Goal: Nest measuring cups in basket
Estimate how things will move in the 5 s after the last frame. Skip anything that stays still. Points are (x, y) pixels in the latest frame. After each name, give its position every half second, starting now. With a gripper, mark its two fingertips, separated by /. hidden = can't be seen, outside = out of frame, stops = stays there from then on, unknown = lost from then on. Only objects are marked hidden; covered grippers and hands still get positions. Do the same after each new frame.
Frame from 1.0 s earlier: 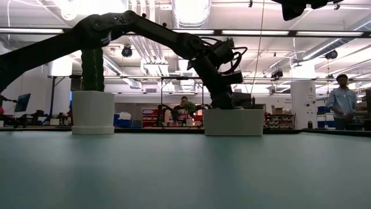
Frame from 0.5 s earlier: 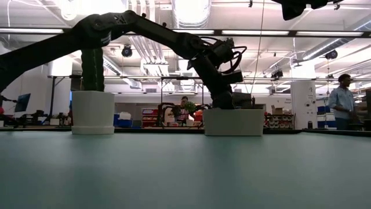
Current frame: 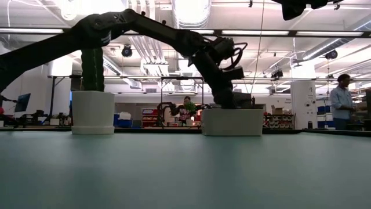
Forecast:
robot's left gripper: (236, 107)/(236, 111) (241, 63)/(241, 63) outside outside outside (92, 17)/(92, 17) (89, 35)/(89, 35) (86, 45)/(86, 45) (90, 48)/(90, 48) stops
robot's right gripper: outside (268, 1)/(268, 1) outside outside outside (261, 13)/(261, 13) (270, 23)/(270, 23) (286, 30)/(286, 30) (285, 52)/(285, 52) (283, 72)/(283, 72) (283, 72)/(283, 72)

